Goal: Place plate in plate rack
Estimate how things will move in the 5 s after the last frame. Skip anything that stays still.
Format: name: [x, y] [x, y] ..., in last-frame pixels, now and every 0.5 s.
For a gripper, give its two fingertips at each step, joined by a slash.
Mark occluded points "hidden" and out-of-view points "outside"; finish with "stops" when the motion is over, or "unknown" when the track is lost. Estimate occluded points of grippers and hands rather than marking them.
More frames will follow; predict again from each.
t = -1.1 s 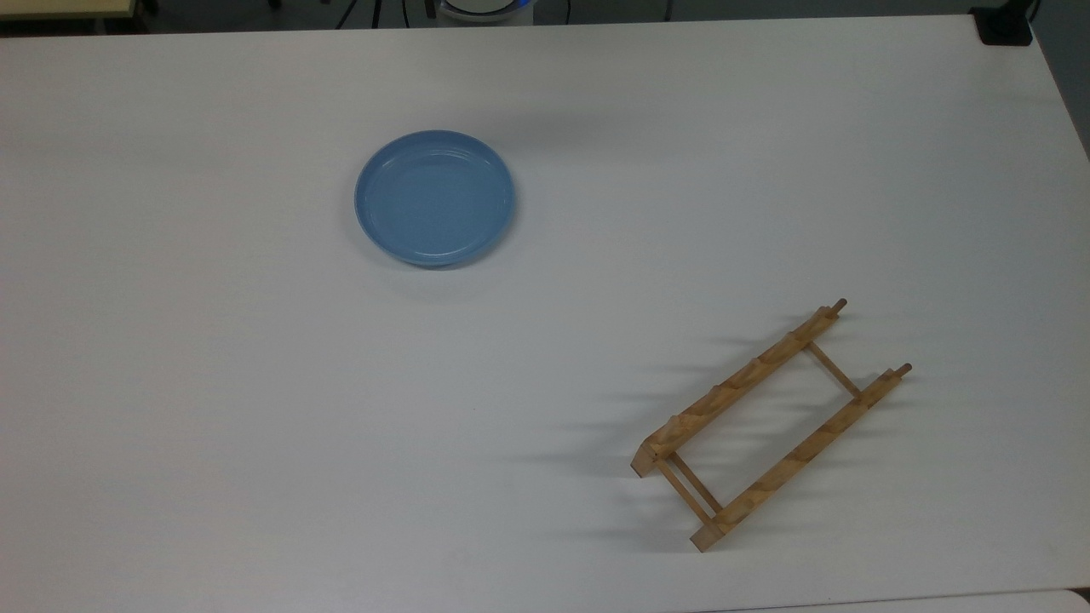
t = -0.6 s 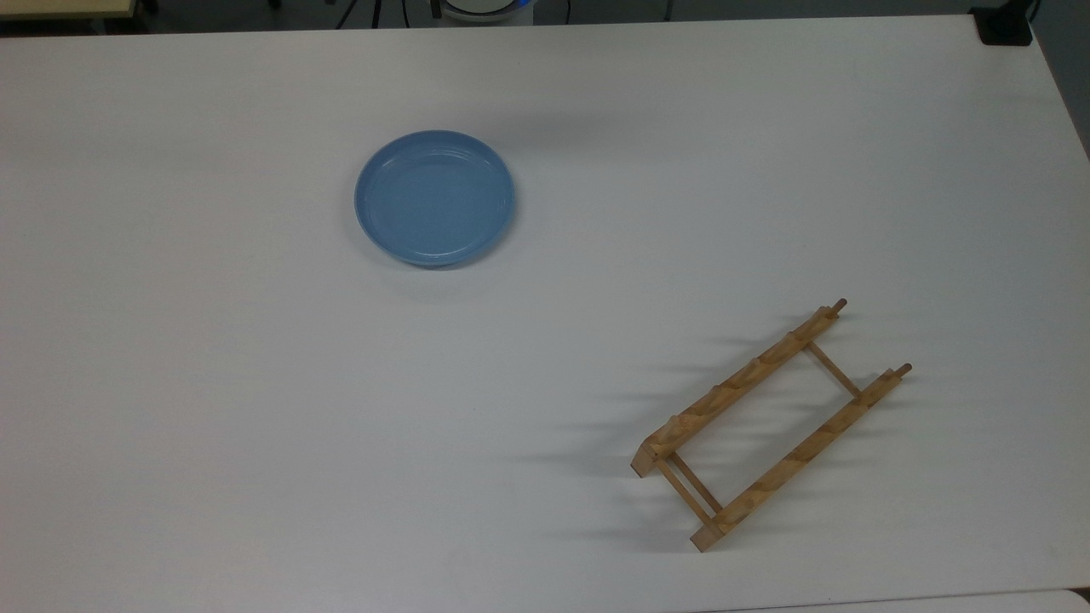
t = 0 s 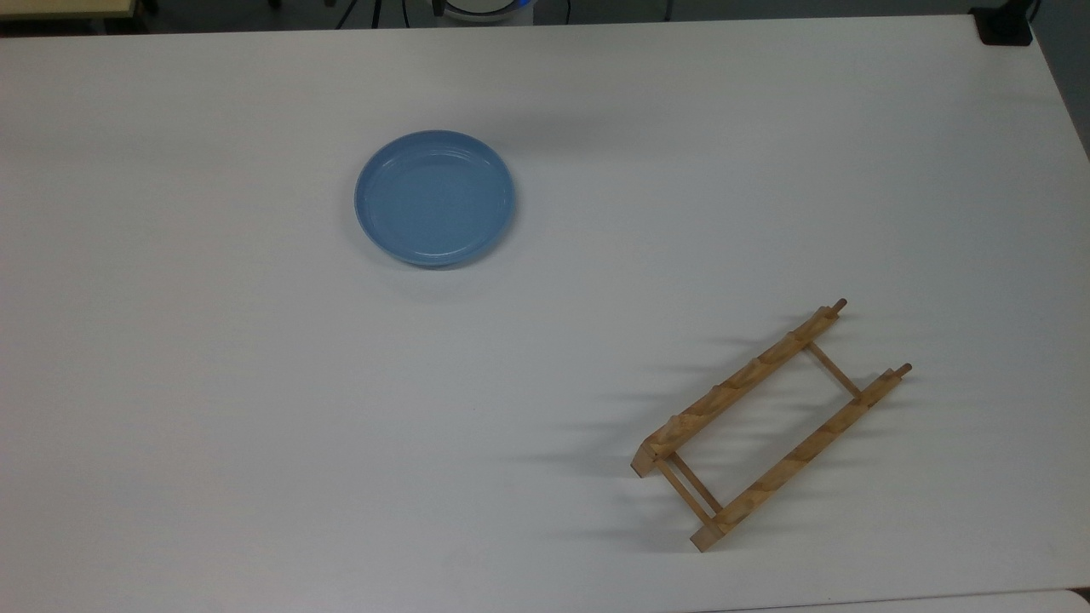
blue plate: [434, 199] [434, 199] [434, 199] [434, 199] [436, 199] [442, 208] [460, 221] [512, 209] [594, 267] [667, 343] [737, 406]
gripper: [339, 4]/[437, 13] [303, 12]/outside [271, 105]/[352, 92] [307, 180]/[377, 175] [338, 207]/[392, 211] [366, 216]/[376, 217] [366, 203]/[370, 203] [404, 178]/[409, 179] [494, 202]/[500, 203] [575, 258]/[581, 260] [633, 327]/[639, 330]

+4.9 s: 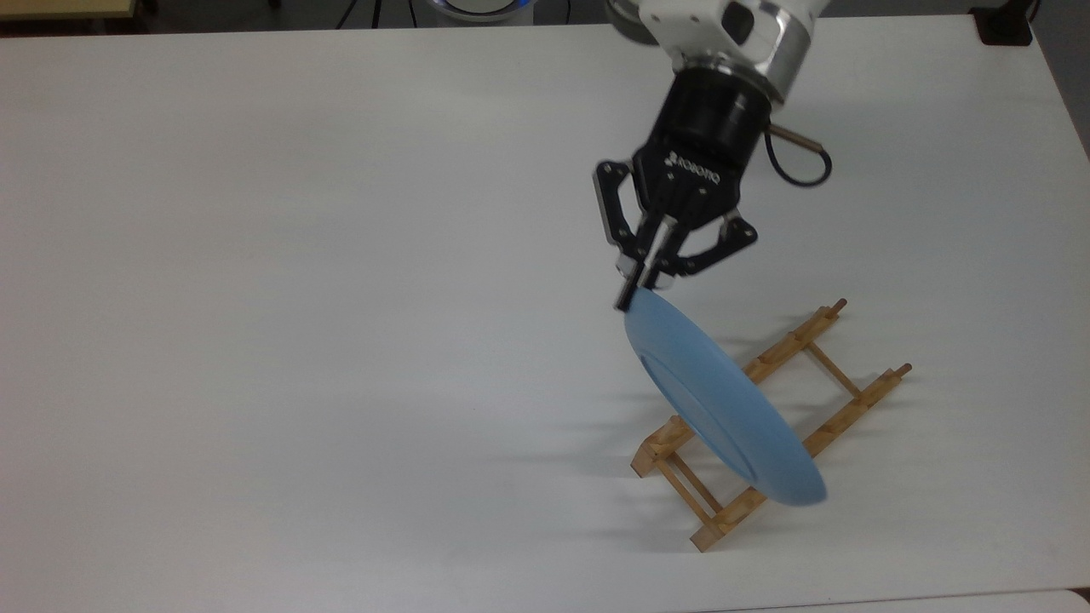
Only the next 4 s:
blue plate: [726, 397] [757, 421] [757, 432] [744, 440] [733, 444] stops
gripper: [621, 311]/[627, 314] [664, 344]/[670, 347] [659, 363]/[664, 365] [652, 372]/[665, 378] [613, 339]/[700, 379] [623, 257]/[730, 299] [597, 91]/[697, 132] outside [489, 21]/[587, 26]

